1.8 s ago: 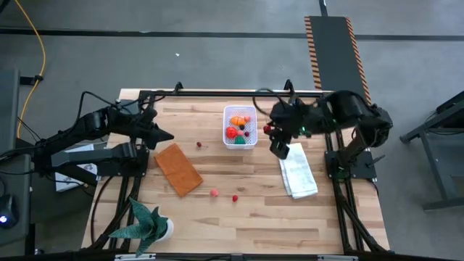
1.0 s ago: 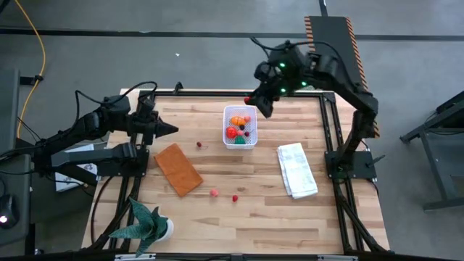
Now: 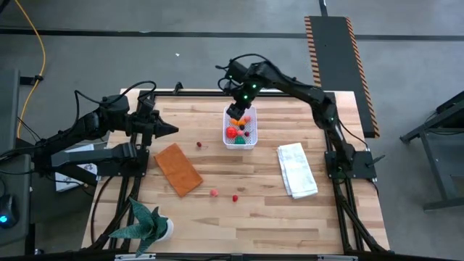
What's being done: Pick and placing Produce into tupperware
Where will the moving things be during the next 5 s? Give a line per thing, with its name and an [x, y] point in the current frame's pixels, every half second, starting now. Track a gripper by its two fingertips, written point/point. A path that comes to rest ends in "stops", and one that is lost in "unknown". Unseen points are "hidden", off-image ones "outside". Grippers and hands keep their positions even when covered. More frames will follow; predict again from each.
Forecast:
robot's right gripper: [232, 117]/[234, 114] [236, 118]/[238, 115] [239, 121]/[241, 118] [239, 126]/[241, 123] [238, 126]/[240, 123] [238, 127]/[241, 123] [237, 125]/[241, 120] [229, 99]/[233, 95] [250, 88]/[253, 82] [313, 81]/[313, 73] [386, 116]/[377, 106]

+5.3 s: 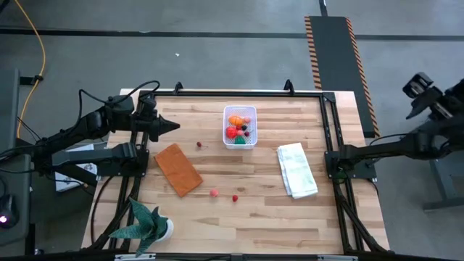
robot's left gripper: [180, 125]/[180, 125] [180, 126]/[180, 126] [180, 127]/[180, 127] [180, 127]/[180, 127] [180, 128]/[180, 128] [180, 129]/[180, 129] [179, 134]/[179, 134] [177, 142]/[177, 142] [175, 145]/[175, 145] [173, 150]/[173, 150] [172, 151]/[172, 151]
robot's right gripper: [415, 129]/[403, 118] [424, 134]/[411, 123] [415, 133]/[403, 122] [392, 111]/[386, 101] [361, 102]/[360, 94] [333, 98]/[332, 92] [289, 120]/[291, 114] [265, 152]/[269, 145] [248, 171]/[253, 164] [238, 180]/[245, 174] [232, 192]/[239, 188]

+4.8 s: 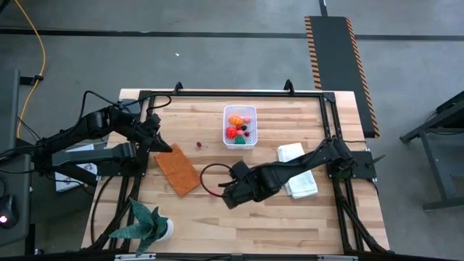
robot's right gripper: [236, 187]/[242, 182] [233, 195]/[240, 192] [233, 198]/[239, 195] [230, 197]/[237, 195] [231, 202]/[237, 200] [234, 198]/[240, 196] [232, 194]/[239, 192] stops

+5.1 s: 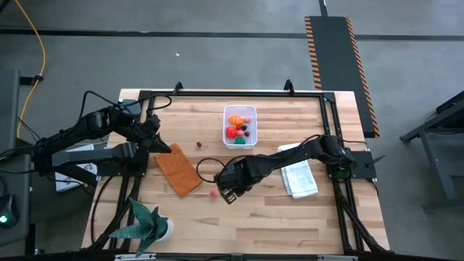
small red raspberry: hidden hidden hidden [268, 135] [274, 111] [268, 102] [257, 106] hidden hidden hidden hidden
robot's left gripper: [172, 151]/[171, 151] [172, 151]/[172, 151] [173, 148]/[173, 148] [178, 137]/[178, 137] [188, 133]/[188, 133] [204, 144]/[204, 144] [204, 150]/[204, 150] [197, 148]/[197, 149] [203, 157]/[203, 157] stops
robot's right gripper: [237, 190]/[241, 187] [244, 169]/[247, 166] [255, 159]/[258, 155] [271, 137]/[273, 133] [274, 113]/[276, 109] [269, 106]/[269, 101] [251, 111]/[251, 108] [241, 115]/[242, 112] [238, 120]/[240, 117] [239, 119]/[240, 117] [242, 122]/[243, 119]

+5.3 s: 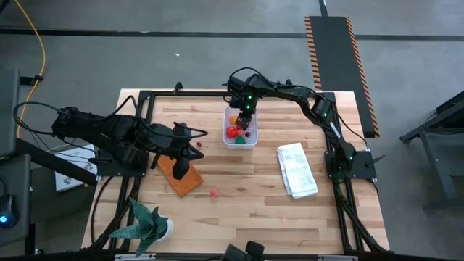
robot's left gripper: [203, 155]/[203, 155] [203, 155]/[203, 155] [204, 160]/[204, 161] [209, 165]/[209, 174] [209, 181]/[209, 190] [210, 182]/[209, 190] [206, 183]/[204, 191] [211, 186]/[207, 193] [210, 188]/[207, 195] [214, 190]/[211, 197] [216, 191]/[211, 200]
robot's right gripper: [243, 122]/[244, 119] [244, 124]/[246, 119] [242, 110]/[244, 104] [265, 87]/[268, 80] [311, 79]/[316, 72] [331, 85]/[337, 78] [344, 86]/[349, 81] [348, 85]/[354, 81] stops

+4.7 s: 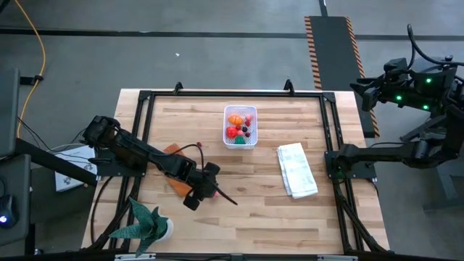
small pink peach: [214, 193] hidden hidden hidden hidden hidden hidden hidden [240, 158] [243, 149] [239, 136]
robot's left gripper: [215, 190]/[211, 197] [218, 188]/[211, 200] [217, 186]/[211, 198] [217, 188]/[211, 199] [216, 191]/[211, 199] [216, 192]/[212, 198] [221, 191]/[218, 197] [234, 172]/[232, 179] [243, 154]/[243, 162] [247, 147]/[246, 156] [236, 129]/[236, 137]

